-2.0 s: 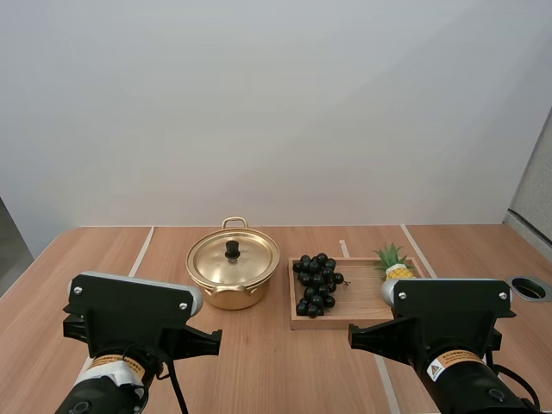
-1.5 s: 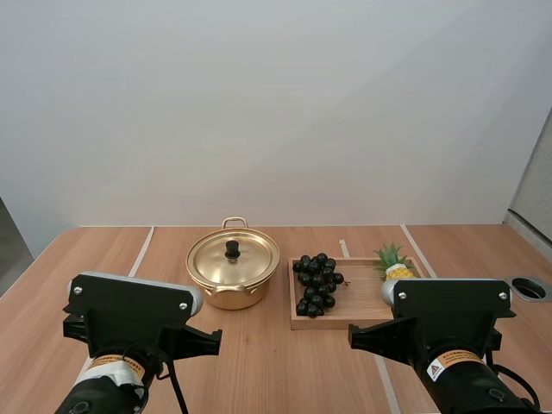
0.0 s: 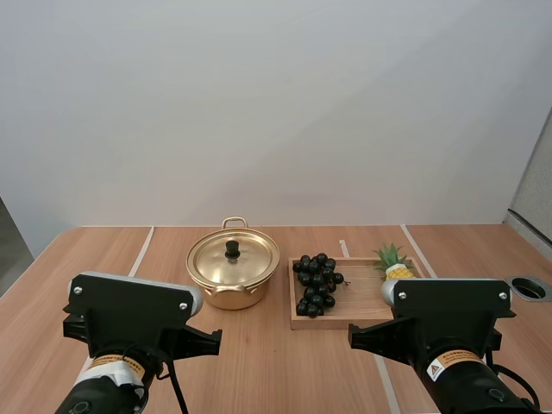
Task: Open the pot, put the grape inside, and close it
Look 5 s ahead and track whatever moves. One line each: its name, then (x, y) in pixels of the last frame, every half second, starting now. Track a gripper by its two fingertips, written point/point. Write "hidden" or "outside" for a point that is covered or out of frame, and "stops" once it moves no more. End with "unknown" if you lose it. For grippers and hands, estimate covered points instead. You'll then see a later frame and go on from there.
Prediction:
robot's left gripper: (168, 296)/(168, 296) (166, 296)/(167, 296) (162, 258)/(163, 258) (63, 83)/(65, 84) outside outside outside (113, 27)/(139, 31) (124, 26)/(181, 33) (161, 147)/(206, 152) (186, 191)/(224, 195)
robot's right gripper: (401, 304)/(401, 304) (402, 298)/(402, 298) (408, 252)/(408, 252) (472, 89)/(472, 89) outside outside (388, 117)/(388, 117) (362, 119)/(385, 119) (338, 115)/(386, 119) stops

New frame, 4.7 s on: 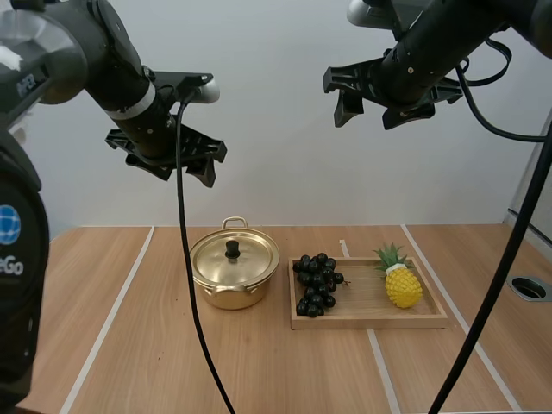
gold pot lid with black knob: (233, 257) (233, 257) (233, 257) (233, 257) (233, 257) (233, 257) (233, 257) (230, 236) (217, 128) (207, 42) hidden
robot's left gripper: (169, 173)/(211, 179) (191, 208)/(227, 213) (220, 215)/(255, 221) (209, 206)/(243, 216) (206, 221)/(240, 229) (213, 235)/(246, 241) (228, 248)/(240, 250) (228, 243)/(240, 244) (218, 143)/(232, 145) outside outside
robot's right gripper: (337, 115)/(385, 118) (337, 115)/(385, 118) (338, 120)/(385, 123) (339, 175)/(385, 172) (339, 183)/(385, 180) (339, 182)/(385, 179) (340, 182)/(385, 179) (340, 181)/(386, 177) (338, 180)/(384, 177) (333, 178)/(378, 177) (327, 177)/(373, 176)

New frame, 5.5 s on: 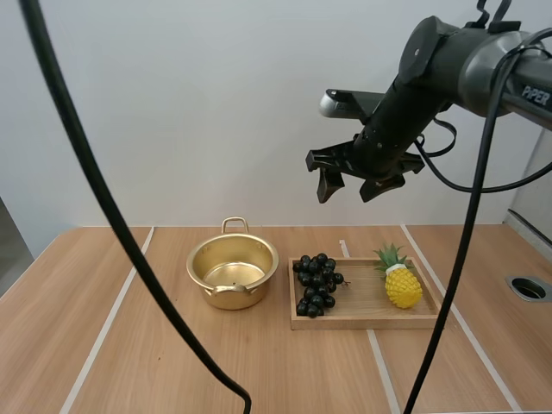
bunch of dark grapes: (317, 283) (317, 283) (317, 283) (317, 283) (317, 283) (319, 282) (316, 259) (306, 219) (285, 186) (256, 187) (226, 228)
robot's right gripper: (321, 194)/(363, 195) (322, 222)/(361, 221) (309, 289)/(347, 282) (305, 276)/(342, 271) (304, 283)/(339, 278) (305, 291)/(338, 285) (313, 268)/(325, 266) (315, 215)/(322, 213) (304, 196)/(309, 194) (256, 176)/(261, 174) (235, 216)/(239, 214)

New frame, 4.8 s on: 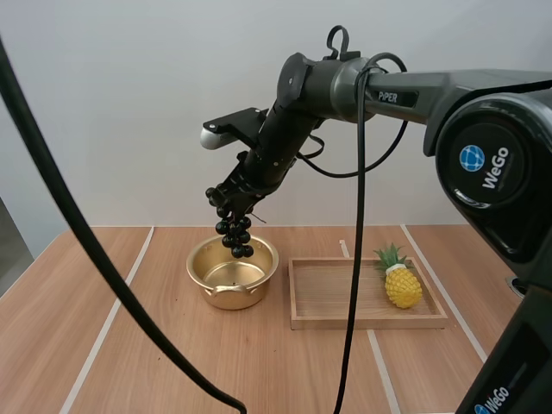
bunch of dark grapes: (230, 220) (219, 240) (228, 254) (223, 257) (224, 256) (225, 254) stops
robot's right gripper: (237, 208)/(242, 205) (224, 229)/(228, 226) (235, 250)/(238, 247) (241, 277)/(244, 275) (241, 277)/(244, 275) (231, 289)/(257, 269) (215, 257)/(244, 239) (214, 197)/(243, 177) (262, 119)/(298, 103) outside outside

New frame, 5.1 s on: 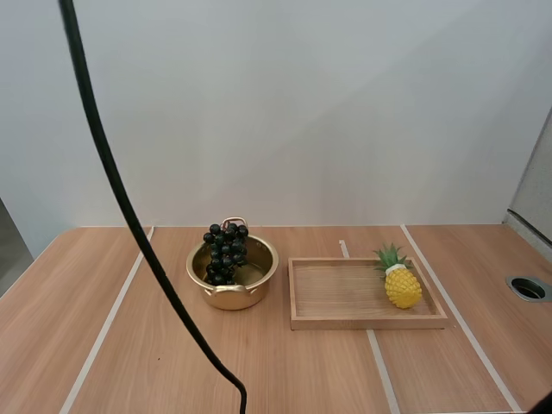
gold pot lid with black knob: hidden hidden (198, 74) (211, 143) (224, 199) (219, 217) (228, 234) (226, 248) stops
robot's left gripper: outside outside (191, 41)/(210, 45) (214, 124)/(229, 128) (221, 180)/(235, 183) (217, 198)/(230, 201) (225, 219)/(238, 220) (223, 239)/(230, 240) (240, 248)/(240, 248) (220, 224)/(239, 226) (223, 226)/(260, 232)

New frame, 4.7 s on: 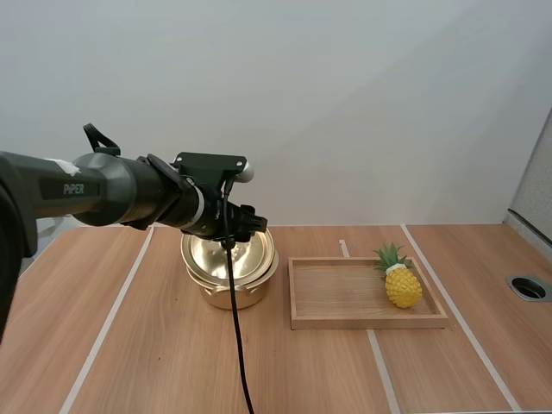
robot's left gripper: (218, 224)/(255, 228) (221, 231)/(258, 237) (229, 235)/(243, 239) (235, 228)/(249, 231) (223, 225)/(238, 226) (229, 231)/(243, 232) (221, 240)/(235, 242) (231, 244)/(245, 245) (226, 245)/(240, 247) stops

